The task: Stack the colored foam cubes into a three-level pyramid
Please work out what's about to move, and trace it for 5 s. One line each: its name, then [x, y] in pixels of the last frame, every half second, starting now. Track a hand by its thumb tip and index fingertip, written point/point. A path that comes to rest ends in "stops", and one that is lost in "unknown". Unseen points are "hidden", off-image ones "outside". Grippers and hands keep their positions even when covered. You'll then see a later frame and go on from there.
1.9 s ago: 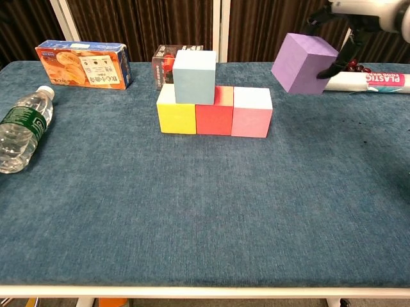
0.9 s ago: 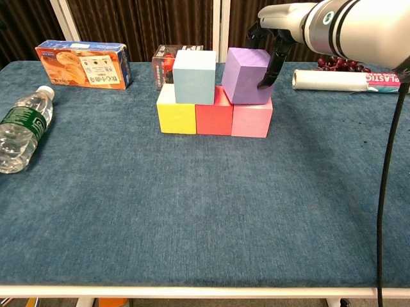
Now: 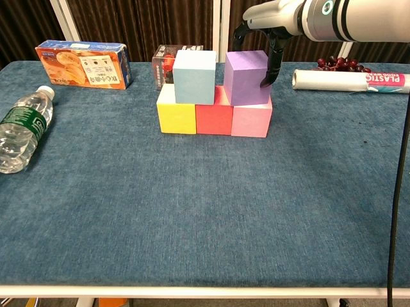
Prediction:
purple foam cube: [247, 77] [247, 69] [243, 75] [241, 75] [239, 77] [237, 77] stops
black and silver robot hand: [262, 86]/[236, 52] [259, 79]/[240, 44] [253, 85]/[234, 51] [250, 85]/[232, 50] [248, 86]/[231, 51] [246, 87]/[229, 52] [245, 87]/[229, 52] [244, 87]/[228, 52] [242, 87]/[227, 52] [241, 89]/[221, 43] [261, 82]/[244, 32]

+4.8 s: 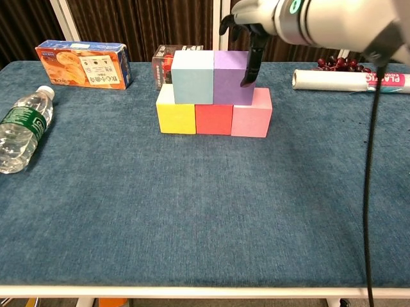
light blue foam cube: [193, 77] [193, 77] [193, 77] [193, 77] [193, 77] [186, 77] stops
red foam cube: [215, 111] [215, 111] [215, 111] [215, 111] [215, 111] [208, 111] stops
pink foam cube: [252, 112] [252, 112] [252, 112] [252, 112] [252, 112] [245, 112] stops
black and silver robot hand: [242, 86]/[221, 34] [289, 76]/[279, 29] [297, 114]/[284, 75] [284, 119]/[277, 87] [283, 126]/[276, 102] [265, 127]/[263, 103] [271, 125]/[265, 102] [332, 82]/[315, 52] outside outside outside

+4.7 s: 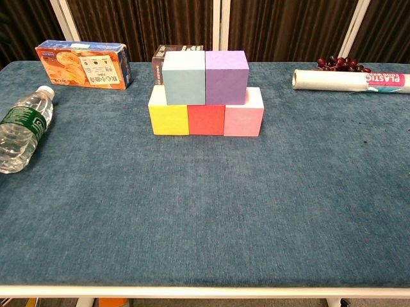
green foam cube: hidden hidden [355, 71] [256, 21] [211, 26] [213, 29] [208, 33] [204, 37] [204, 37] [203, 36] [207, 35]
black and silver robot hand: outside outside [383, 79]/[360, 35] [275, 18]/[258, 0] [222, 22]/[212, 0] [221, 27]/[214, 0] [215, 32]/[208, 3] [216, 32]/[208, 0] [214, 36]/[206, 6] [212, 36]/[204, 9] [216, 35]/[208, 8]

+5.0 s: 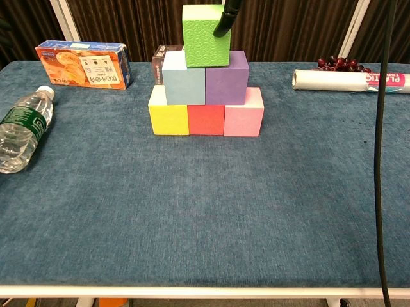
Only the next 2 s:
black and silver robot hand: [216, 35]/[208, 8] [215, 37]/[208, 9] [215, 39]/[208, 6] [241, 12]/[229, 1] [349, 21]/[339, 0]

